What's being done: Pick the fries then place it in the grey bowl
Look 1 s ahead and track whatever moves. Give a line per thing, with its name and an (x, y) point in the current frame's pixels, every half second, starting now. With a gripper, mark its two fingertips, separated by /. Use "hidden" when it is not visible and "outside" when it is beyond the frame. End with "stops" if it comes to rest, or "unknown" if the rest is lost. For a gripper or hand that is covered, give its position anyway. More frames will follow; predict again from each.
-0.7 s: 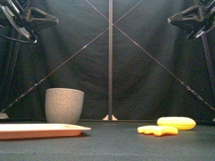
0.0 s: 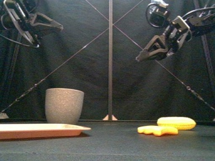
right gripper: (136, 58)/(138, 61) (122, 52)/(122, 65) (163, 97)/(149, 103)

